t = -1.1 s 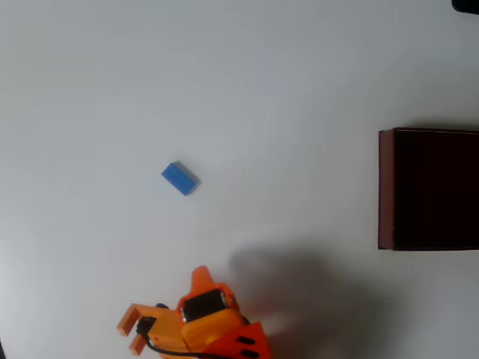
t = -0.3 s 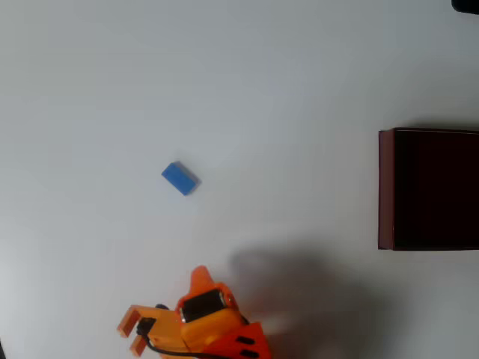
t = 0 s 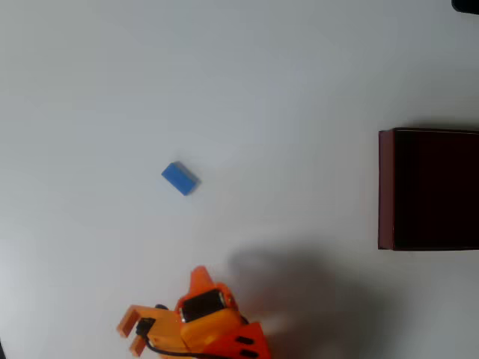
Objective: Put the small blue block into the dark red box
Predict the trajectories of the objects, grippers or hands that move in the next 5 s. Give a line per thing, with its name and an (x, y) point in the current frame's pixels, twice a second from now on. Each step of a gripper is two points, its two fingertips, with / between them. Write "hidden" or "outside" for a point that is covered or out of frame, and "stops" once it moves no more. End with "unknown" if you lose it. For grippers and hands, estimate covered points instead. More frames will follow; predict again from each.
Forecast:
small blue block: (180, 178) (180, 178) (180, 178) (180, 178) (180, 178) (180, 178) hidden hidden hidden hidden (420, 200)
gripper: (204, 274)/(204, 274) (187, 261)/(185, 246) (191, 238)/(201, 223) (184, 218)/(206, 193) (180, 204)/(203, 181) (170, 202)/(190, 181) (170, 197)/(176, 191) (246, 207)/(254, 200) (386, 244)/(396, 241) (418, 222)/(428, 220) (390, 228)/(408, 220)

